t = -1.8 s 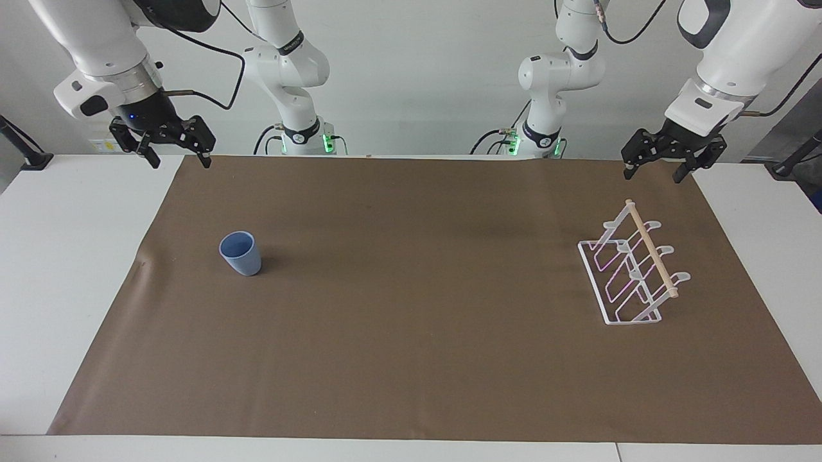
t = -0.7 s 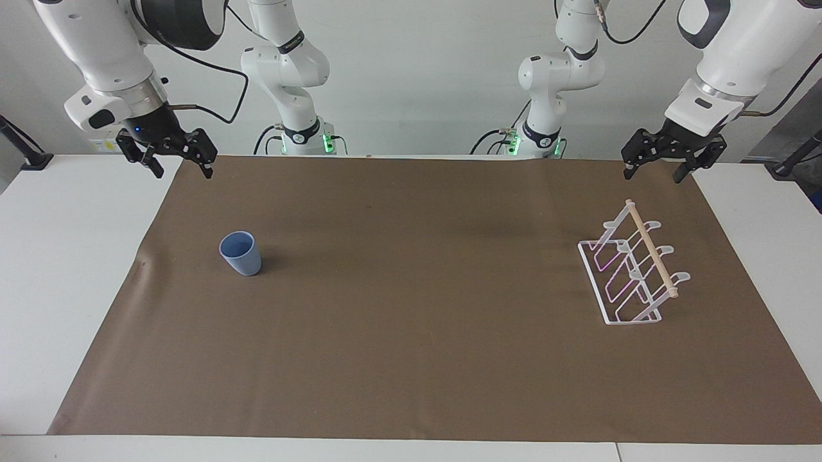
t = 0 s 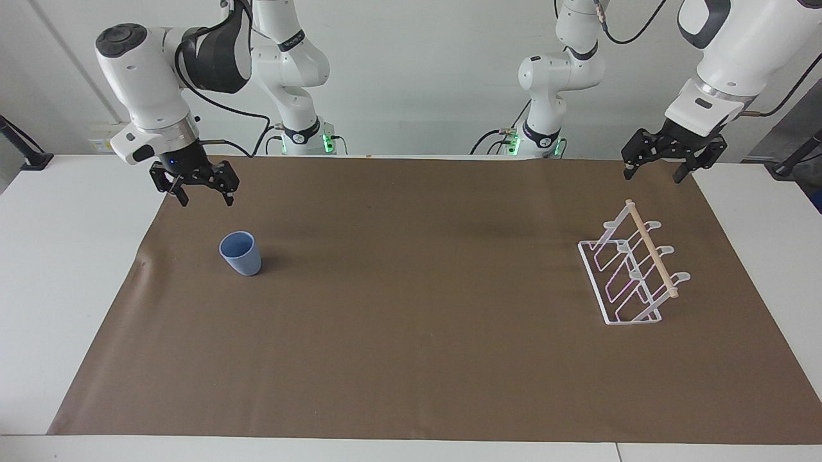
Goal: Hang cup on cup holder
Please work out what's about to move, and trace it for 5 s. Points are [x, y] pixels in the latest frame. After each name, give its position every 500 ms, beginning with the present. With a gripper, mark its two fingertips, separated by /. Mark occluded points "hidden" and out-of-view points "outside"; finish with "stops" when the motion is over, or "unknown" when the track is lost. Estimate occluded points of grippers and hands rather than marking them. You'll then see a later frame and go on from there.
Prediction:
blue cup: [240, 253] [240, 253] [240, 253] [240, 253] [240, 253] [240, 253] [241, 250] [242, 249] [245, 251] [241, 244] [243, 228]
robot's left gripper: [630, 176]/[677, 179] [630, 176]/[677, 179] [630, 176]/[677, 179] [630, 176]/[677, 179] [630, 176]/[677, 179] [630, 176]/[677, 179] [630, 176]/[677, 179] [630, 176]/[677, 179] [632, 176]/[678, 178] [637, 175]/[680, 175] [610, 171]/[640, 167]
robot's right gripper: [188, 204]/[230, 204] [200, 223]/[240, 222] [217, 243]/[256, 241] [230, 242]/[268, 239] [237, 242]/[273, 238] [241, 241]/[273, 239] [254, 242]/[263, 242] [256, 241]/[258, 241] [261, 243]/[263, 242] [256, 233]/[258, 233] [257, 212]/[260, 211]

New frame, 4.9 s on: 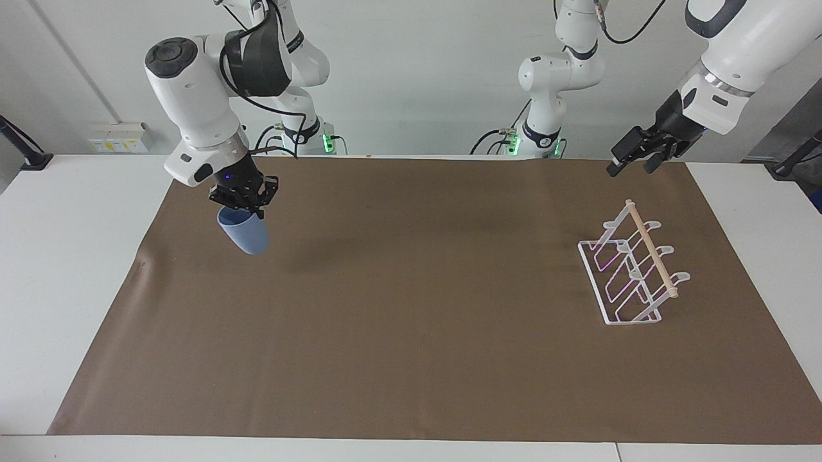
blue cup: [243, 230] [249, 214] [298, 202] [348, 189] [398, 177] [434, 168] [458, 163] [465, 161] [467, 160] [468, 161] [474, 162]
robot's left gripper: [613, 172]/[646, 169] [597, 166]/[612, 154] [582, 165]/[584, 147] [553, 172]/[545, 150] [505, 167]/[499, 144] [475, 168]/[467, 144] [476, 177]/[465, 153] [473, 181]/[462, 157] [476, 182]/[467, 161] [476, 182]/[467, 162] [482, 184]/[473, 164]
robot's right gripper: [258, 215]/[261, 215] [263, 199]/[265, 199] [310, 185]/[312, 184] [354, 170]/[355, 169] [399, 156]/[401, 154] [442, 145]/[444, 144] [459, 143]/[461, 141] [471, 139]/[473, 138] [471, 140]/[473, 138] [471, 140]/[473, 138] [465, 145]/[477, 134]

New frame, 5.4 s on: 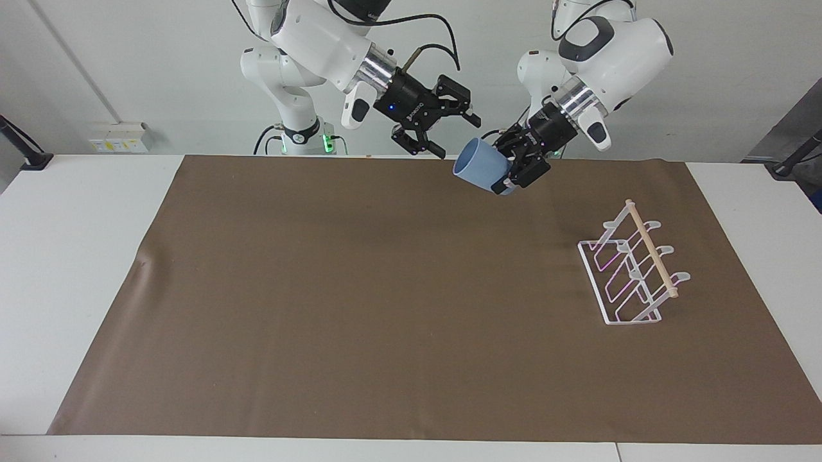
blue cup: [484, 167] [527, 190] [567, 194] [585, 195] [635, 225] [652, 249] [656, 270] [659, 272] [651, 271] [647, 270] [632, 280]
robot's left gripper: [493, 190]/[483, 170] [540, 212]/[531, 194] [578, 214]/[581, 196] [579, 212]/[595, 194] [643, 243]/[663, 225] [669, 276]/[690, 257] [660, 290]/[681, 273] [661, 291]/[685, 275] [653, 291]/[676, 274] [649, 288]/[672, 272] [645, 286]/[673, 267]
robot's right gripper: [446, 155]/[479, 125] [436, 163]/[470, 135] [416, 176]/[451, 146] [376, 190]/[415, 162] [322, 186]/[364, 165] [239, 183]/[287, 173] [195, 174]/[244, 171] [189, 184]/[236, 182] [192, 182]/[238, 181] [199, 180]/[239, 181] [188, 188]/[230, 188]

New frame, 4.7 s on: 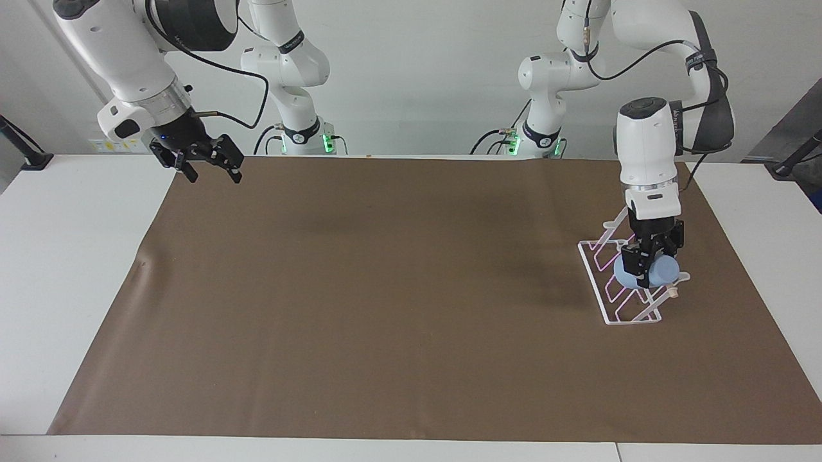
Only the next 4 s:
blue cup: [646, 269] [620, 289] stops
robot's left gripper: [648, 287]/[671, 272] [645, 285]/[674, 266] [653, 283]/[682, 262] [645, 259]/[676, 238] [630, 218]/[674, 206] [629, 185]/[677, 184] [622, 180]/[670, 182] [621, 171]/[668, 174] [620, 169]/[667, 172]
robot's right gripper: [196, 180]/[237, 181] [185, 188]/[227, 189] [176, 184]/[220, 187] [173, 169]/[218, 172] stops

